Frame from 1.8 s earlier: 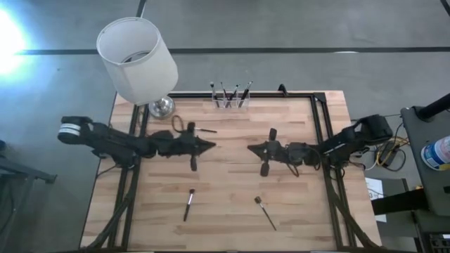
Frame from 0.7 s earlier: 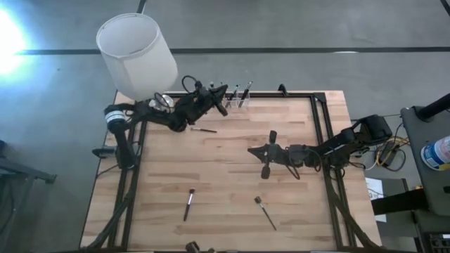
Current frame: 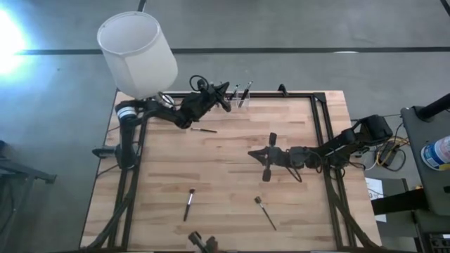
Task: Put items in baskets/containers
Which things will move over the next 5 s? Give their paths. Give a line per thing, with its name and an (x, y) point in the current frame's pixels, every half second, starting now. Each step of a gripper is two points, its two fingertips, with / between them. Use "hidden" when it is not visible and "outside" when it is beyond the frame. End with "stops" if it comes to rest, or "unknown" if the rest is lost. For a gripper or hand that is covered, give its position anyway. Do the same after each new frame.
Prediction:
wide-headed makeup brush: (265, 213) (265, 213) (265, 213) (265, 213) (265, 213) hidden hidden (265, 213) (265, 213) hidden (256, 200)
robot's left gripper: (227, 82)/(227, 82) (227, 83)/(227, 83) (226, 85)/(227, 86) (230, 91)/(232, 93) (227, 128)/(227, 128) (203, 154)/(203, 154) (199, 156)/(199, 156) stops
robot's right gripper: (248, 153)/(248, 153) (248, 153)/(248, 153) (248, 154)/(248, 154) (248, 154)/(248, 154) (247, 154)/(247, 154) (247, 167)/(247, 167) (261, 200)/(262, 198) (260, 208)/(264, 204) (259, 206)/(261, 204) (260, 205)/(261, 205) (254, 198)/(254, 198)

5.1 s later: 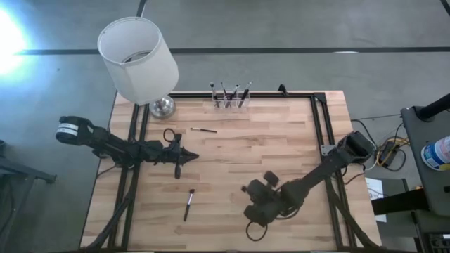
wide-headed makeup brush: (256, 200) (227, 191) (227, 191) (227, 191) (227, 191) (227, 189) hidden hidden (227, 173) stops
robot's left gripper: (199, 156)/(199, 156) (199, 156)/(199, 156) (198, 157)/(198, 157) (198, 158)/(198, 158) (198, 158)/(198, 158) (198, 158)/(198, 158) (198, 158)/(198, 158) (198, 159)/(198, 159) (199, 166)/(199, 168) stops
robot's right gripper: (250, 192)/(250, 192) (225, 178)/(225, 178) (223, 177)/(223, 176) (214, 191)/(216, 184) (213, 191)/(214, 186) (214, 188)/(214, 187) (213, 186)/(213, 186) (213, 181)/(213, 181) (218, 176)/(218, 176) (233, 174)/(234, 171) (241, 177)/(242, 173)

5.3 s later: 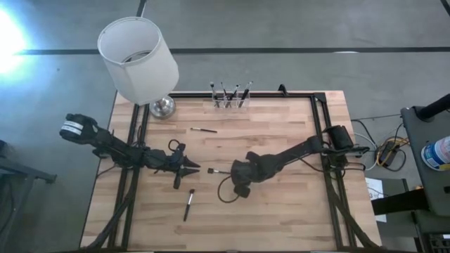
wide-headed makeup brush: (226, 173) (226, 172) (221, 169) (215, 163) (209, 158) (207, 160) (215, 153) (222, 146) (230, 121) (230, 101) (229, 94)
robot's left gripper: (200, 167)/(200, 171) (200, 167)/(200, 171) (201, 162)/(201, 165) (201, 152)/(201, 156) (204, 156)/(204, 160) (205, 152)/(204, 156) (206, 155)/(206, 156) (216, 148)/(216, 148) (232, 117)/(232, 117) (233, 87)/(233, 88) (234, 84)/(234, 84)
robot's right gripper: (239, 177)/(241, 173) (239, 176)/(239, 175) (233, 175)/(233, 175) (226, 168)/(226, 168) (217, 164)/(217, 164) (217, 167)/(217, 167) (217, 168)/(217, 168) (226, 170)/(228, 166) (252, 172)/(252, 171) stops

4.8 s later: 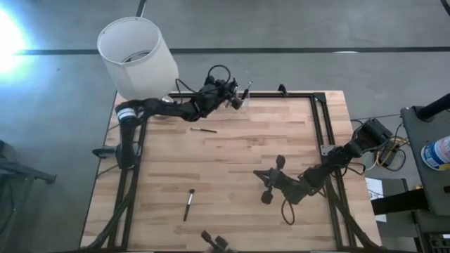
thick-handled makeup brush: (188, 205) (188, 205) (188, 205) (188, 205) (188, 205) (188, 205) (188, 205) hidden hidden (188, 205) (197, 196)
robot's left gripper: (234, 82)/(235, 82) (230, 85)/(232, 86) (231, 84)/(234, 87) (229, 88)/(232, 91) (221, 129)/(221, 129) (191, 176)/(191, 176) (188, 188)/(191, 192) (186, 189)/(190, 194) (189, 190)/(193, 195) (190, 190)/(191, 192) (207, 189)/(207, 189)

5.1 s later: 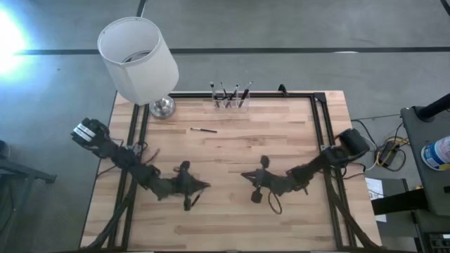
thick-handled makeup brush: (199, 195) (208, 176) (207, 174) (206, 176) (209, 173) (229, 136) (248, 99) (245, 90) (242, 96) stops
robot's left gripper: (208, 186)/(208, 186) (213, 166)/(213, 166) (215, 166)/(215, 166) (215, 166)/(215, 166) (215, 166)/(215, 166) (209, 158)/(209, 162) (199, 156)/(199, 157) stops
robot's right gripper: (242, 174)/(242, 174) (221, 171)/(222, 169) (209, 173)/(210, 165) (207, 175)/(208, 168) (206, 171)/(207, 170) (220, 155)/(220, 153) (244, 97)/(245, 96) (243, 83)/(244, 83) (238, 87)/(242, 85) (241, 90)/(244, 88) (227, 125)/(227, 125)

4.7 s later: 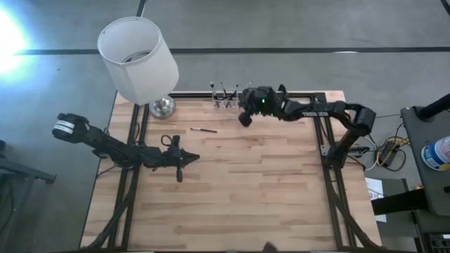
thin makeup brush: (204, 130) (204, 130) (204, 130) (205, 130) (212, 133) (215, 135) (217, 136) (218, 138) (220, 140) (222, 142) (224, 151)
robot's left gripper: (199, 156)/(199, 157) (199, 156)/(199, 157) (190, 132)/(190, 132) (190, 127)/(190, 127) (199, 132)/(199, 132) (208, 147)/(208, 147) (210, 143)/(211, 145) (208, 140)/(210, 143) (209, 144)/(210, 146) (209, 146)/(209, 146) (213, 157)/(213, 157)
robot's right gripper: (240, 102)/(240, 102) (223, 126)/(223, 126) (230, 131)/(230, 131) (230, 132)/(230, 132) (230, 134)/(230, 134) (231, 136)/(231, 135) (231, 136)/(231, 135) (232, 136)/(232, 136) (232, 136)/(232, 136) (232, 137)/(232, 137) (233, 145)/(233, 145)

